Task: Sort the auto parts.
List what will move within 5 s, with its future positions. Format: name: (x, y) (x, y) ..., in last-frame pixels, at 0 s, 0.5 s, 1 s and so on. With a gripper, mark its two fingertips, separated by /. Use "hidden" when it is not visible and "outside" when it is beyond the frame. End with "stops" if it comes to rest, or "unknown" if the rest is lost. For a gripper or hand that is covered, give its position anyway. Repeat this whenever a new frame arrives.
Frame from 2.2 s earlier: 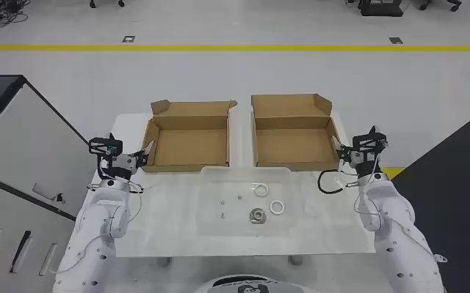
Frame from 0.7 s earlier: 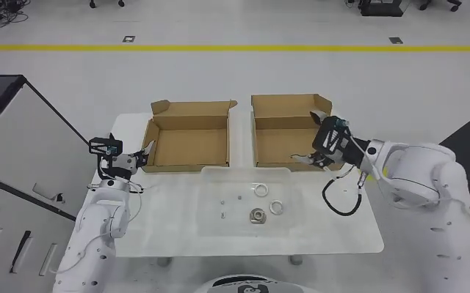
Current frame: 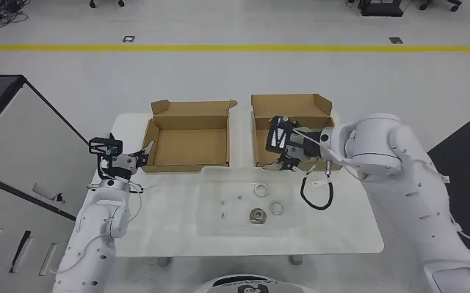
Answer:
robot's right gripper: (264, 174)/(275, 124) (261, 187)/(267, 140) (261, 205)/(261, 160) (261, 218)/(259, 174) (260, 220)/(258, 177) (262, 226)/(259, 181) (261, 227)/(257, 184) (258, 228)/(255, 192) (257, 226)/(255, 200) (259, 227)/(257, 202) (259, 225)/(258, 205)

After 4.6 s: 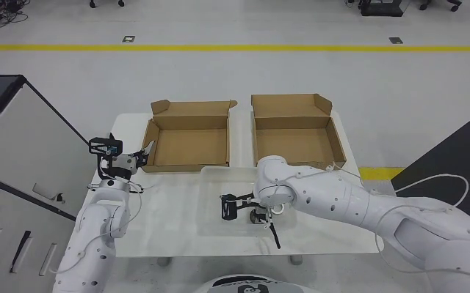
metal flange hub: (258, 216) (258, 216) (258, 215) (257, 210) (255, 198) (254, 185) (262, 176) (268, 178) (275, 178) (295, 168) (352, 142)
robot's right gripper: (259, 226)/(257, 204) (258, 225)/(257, 206) (258, 218)/(258, 214) (257, 209)/(257, 206) (257, 194)/(258, 190) (259, 192)/(259, 188) (264, 168)/(264, 166) (267, 171)/(264, 169) (285, 172)/(276, 169) (287, 166)/(278, 163) (352, 135)/(340, 133)

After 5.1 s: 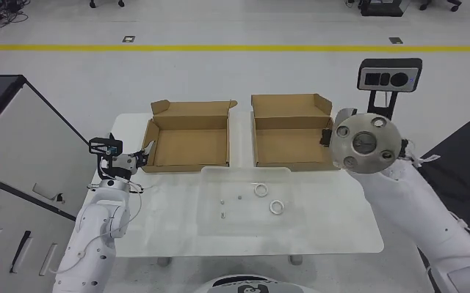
metal flange hub: (366, 143) (379, 127) (303, 130) (359, 117) (321, 127) (351, 127) (357, 127) (338, 121) (316, 109) (308, 111) (304, 116)
robot's right gripper: (365, 135)/(352, 133) (377, 120)/(362, 121) (306, 123)/(296, 122) (359, 111)/(346, 111) (324, 121)/(313, 119) (352, 121)/(339, 120) (358, 122)/(345, 122) (347, 117)/(334, 117) (313, 110)/(309, 110) (309, 99)/(311, 98) (306, 117)/(309, 116)

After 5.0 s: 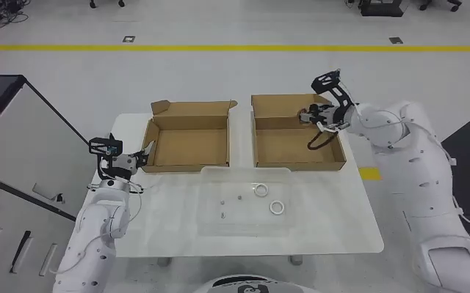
metal flange hub: (304, 116) (311, 133) (315, 144) (316, 146) stops
robot's right gripper: (306, 117)/(309, 116) (313, 134)/(316, 133) (316, 144)/(319, 143) (317, 146)/(319, 145) (316, 149)/(320, 147) (302, 141)/(331, 132) (290, 147)/(317, 120) (271, 194)/(288, 155) (268, 209)/(280, 168) (266, 223)/(271, 177) (275, 220)/(274, 184)

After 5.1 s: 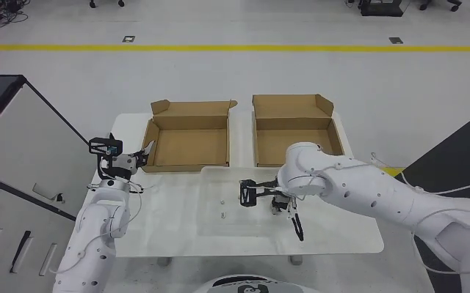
white plastic ring: (277, 207) (277, 207) (277, 207) (277, 207) (277, 207) (276, 208) (269, 213) (267, 214) (266, 214) (265, 209) (264, 200)
robot's right gripper: (276, 218)/(275, 187) (275, 215)/(273, 192) (274, 213)/(274, 192) (274, 211)/(273, 193) (276, 212)/(276, 196) (277, 213)/(277, 197) (269, 217)/(268, 202) (265, 217)/(264, 203) (265, 218)/(264, 204) (263, 211)/(263, 211) (262, 195)/(262, 195)

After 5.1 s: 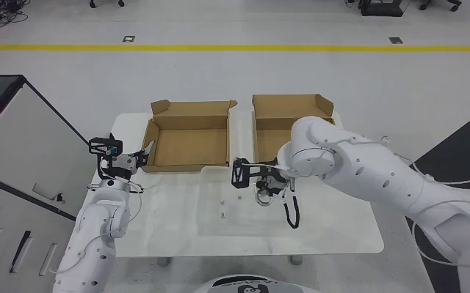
white plastic ring: (264, 198) (266, 197) (269, 157) (289, 137) (327, 119) (366, 101) (394, 86) (380, 86) (366, 86) (325, 98) (337, 93)
robot's right gripper: (264, 193)/(264, 192) (266, 192)/(266, 191) (267, 154)/(267, 154) (278, 135)/(278, 135) (291, 137)/(290, 137) (296, 138)/(295, 138) (373, 84)/(372, 84) (296, 101)/(295, 101) (336, 89)/(335, 89) (293, 100)/(292, 100) (315, 94)/(314, 94)

